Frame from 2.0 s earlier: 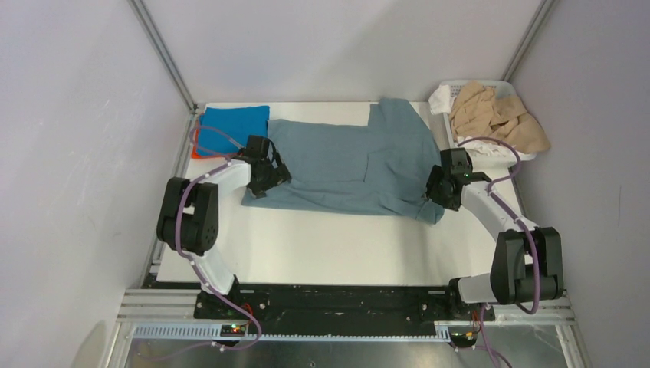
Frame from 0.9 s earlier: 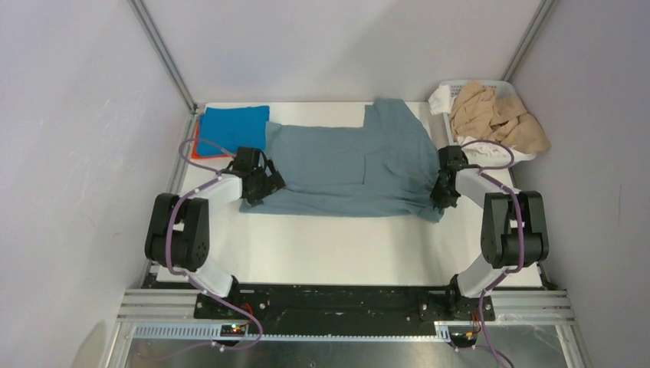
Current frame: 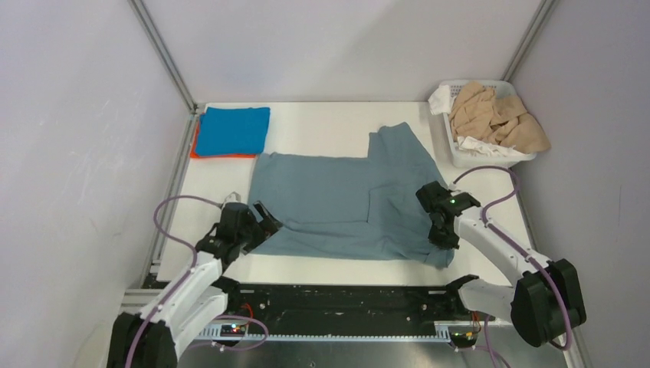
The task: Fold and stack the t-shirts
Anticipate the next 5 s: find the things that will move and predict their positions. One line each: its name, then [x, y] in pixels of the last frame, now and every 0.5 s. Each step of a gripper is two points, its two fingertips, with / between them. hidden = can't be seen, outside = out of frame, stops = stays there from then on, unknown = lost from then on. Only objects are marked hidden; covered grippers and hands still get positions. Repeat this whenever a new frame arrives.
grey-blue t-shirt: [354, 204] [353, 210] [353, 210] [353, 210] [353, 210] [353, 210] [353, 210] [353, 209] [353, 209] [353, 209] [350, 219]
robot's left gripper: [260, 242]/[281, 226] [257, 255]/[277, 236] [241, 210]/[264, 191] [234, 172]/[254, 155] [244, 172]/[258, 159] [258, 170]/[258, 170] [264, 165]/[264, 165] [261, 160]/[261, 160] [260, 162]/[260, 162] [261, 166]/[261, 166] [263, 186]/[263, 186]
robot's right gripper: [444, 247]/[445, 247] [442, 245]/[470, 255] [404, 182]/[433, 190] [391, 114]/[415, 123] [388, 105]/[409, 114] [384, 110]/[404, 118] [372, 124]/[395, 124] [384, 134]/[402, 136] [392, 137]/[392, 137] [387, 139]/[387, 139] [394, 169]/[394, 169]

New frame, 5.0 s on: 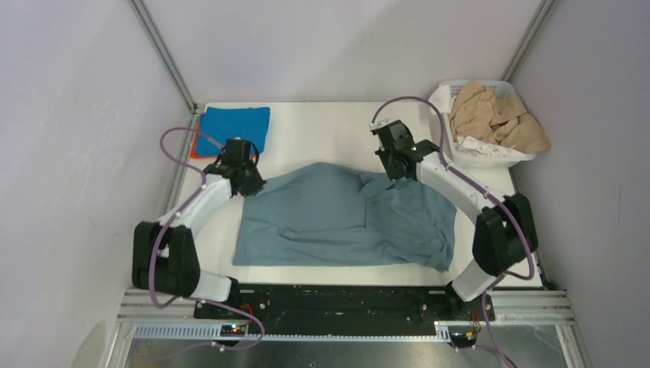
grey-blue t-shirt: [349, 220] [348, 228] [348, 229] [348, 230] [347, 231] [346, 228] [342, 214] [342, 191] [344, 198] [343, 203] [343, 203]
robot's left gripper: [261, 188]/[261, 188] [246, 199]/[246, 199] [240, 206]/[240, 206] [234, 227]/[247, 215] [237, 196]/[260, 177] [264, 220]/[290, 210] [259, 231]/[284, 221] [290, 240]/[314, 226] [338, 260]/[362, 250] [331, 273]/[356, 268] [285, 273]/[311, 268]
robot's right gripper: [396, 172]/[396, 172] [427, 180]/[427, 180] [436, 195]/[436, 195] [429, 213]/[431, 213] [417, 206]/[450, 208] [395, 223]/[419, 236] [388, 185]/[408, 201] [360, 125]/[378, 138] [336, 117]/[351, 132] [333, 109]/[350, 122] [361, 139]/[386, 143]

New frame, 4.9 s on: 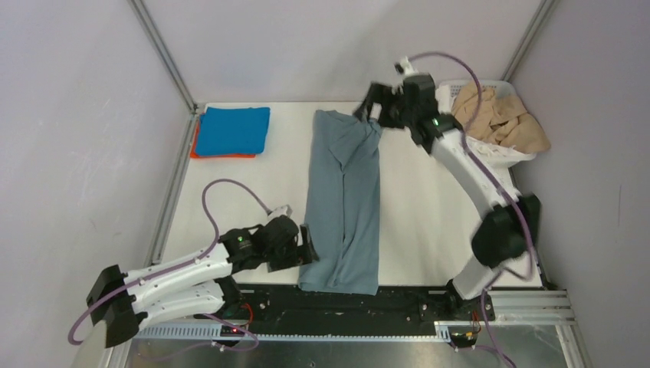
grey-blue t-shirt: [343, 203] [343, 203] [343, 203] [343, 203] [344, 195] [344, 179] [345, 172] stops
robot's left gripper: [291, 265]/[318, 259] [297, 284]/[308, 283] [303, 287]/[308, 287] [307, 287]/[307, 287] [317, 268]/[317, 268] [321, 209]/[321, 209] [324, 175]/[324, 175] [322, 174]/[322, 174] [307, 172]/[328, 164] [297, 214]/[320, 206] [307, 220]/[321, 214]
robot's right gripper: [355, 114]/[379, 118] [360, 239]/[386, 234] [362, 288]/[384, 280] [366, 290]/[373, 289] [367, 277]/[367, 277] [368, 230]/[368, 230] [367, 192]/[367, 192] [368, 182]/[368, 182] [358, 169]/[379, 176] [369, 208]/[392, 214] [369, 215]/[389, 222]

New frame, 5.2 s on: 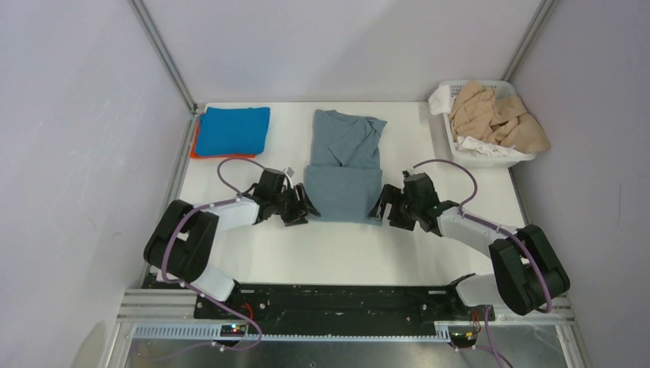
grey-blue t-shirt: [345, 168] [345, 168] [345, 171] [344, 191] [347, 219] [351, 203] [349, 191] [348, 188] stops
robot's left gripper: [308, 221]/[319, 215] [315, 218]/[315, 218] [315, 218]/[315, 218] [311, 247]/[311, 247] [308, 280]/[308, 280] [316, 222]/[316, 222] [319, 175]/[319, 175] [329, 153]/[329, 153] [330, 149]/[345, 145] [334, 134]/[355, 128] [337, 164]/[358, 158]
robot's right gripper: [369, 216]/[389, 223] [369, 218]/[383, 223] [375, 224]/[375, 224] [373, 253]/[373, 253] [378, 289]/[378, 289] [381, 241]/[381, 241] [387, 202]/[387, 202] [388, 181]/[388, 181] [390, 161]/[397, 169] [383, 150]/[400, 163] [377, 155]/[389, 170]

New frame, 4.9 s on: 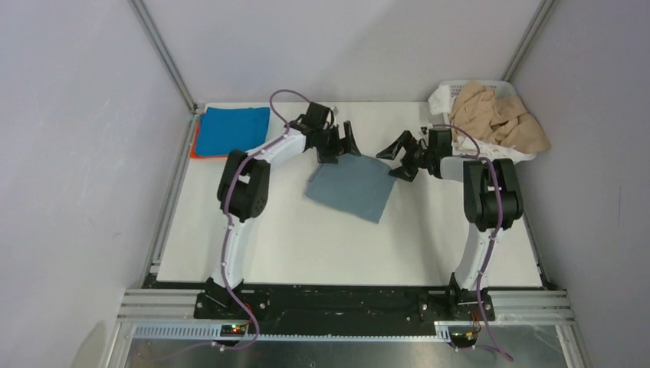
grey-blue t-shirt: [351, 184] [351, 183] [351, 183] [347, 180] [336, 171] [301, 133] [271, 121] [269, 113] [260, 110] [249, 113] [241, 117]
robot's left gripper: [338, 161]/[360, 154] [321, 163]/[345, 157] [308, 169]/[333, 165] [331, 179]/[336, 178] [315, 156]/[315, 156] [284, 106]/[284, 106] [262, 96]/[262, 96] [260, 82]/[260, 82] [250, 85]/[250, 85] [233, 92]/[233, 92] [221, 102]/[221, 102]
robot's right gripper: [377, 156]/[389, 172] [385, 148]/[401, 162] [417, 177]/[441, 191] [429, 181]/[453, 196] [428, 183]/[453, 198] [429, 182]/[455, 196] [432, 185]/[459, 198] [432, 185]/[459, 198] [431, 189]/[457, 201] [432, 192]/[459, 205] [438, 196]/[466, 209]

